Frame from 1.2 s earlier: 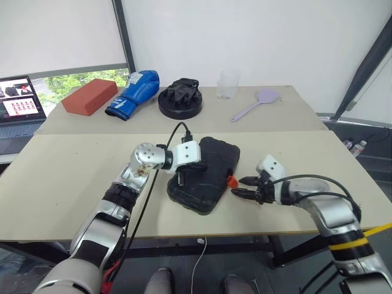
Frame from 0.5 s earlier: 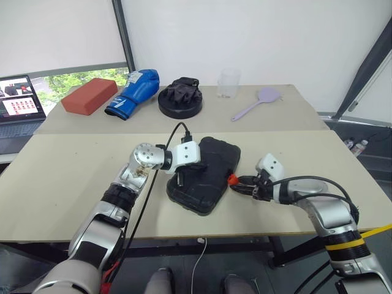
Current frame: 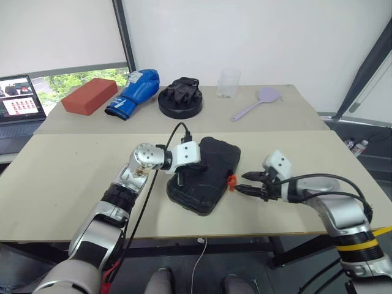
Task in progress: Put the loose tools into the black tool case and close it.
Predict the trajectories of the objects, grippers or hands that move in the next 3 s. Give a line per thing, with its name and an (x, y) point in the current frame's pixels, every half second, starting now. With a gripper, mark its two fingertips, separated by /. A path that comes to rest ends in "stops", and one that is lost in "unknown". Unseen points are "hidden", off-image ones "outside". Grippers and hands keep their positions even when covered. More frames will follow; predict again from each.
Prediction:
black tool case with orange latch: (205, 175) (203, 175) (201, 175) (199, 175) (197, 175) (195, 175) (194, 175)
right gripper: (241, 176)/(234, 187) (234, 184)/(233, 187) (233, 180)/(232, 182) (239, 172)/(238, 173) (232, 178)/(231, 179) (226, 173)/(226, 174) (228, 178)/(227, 179)

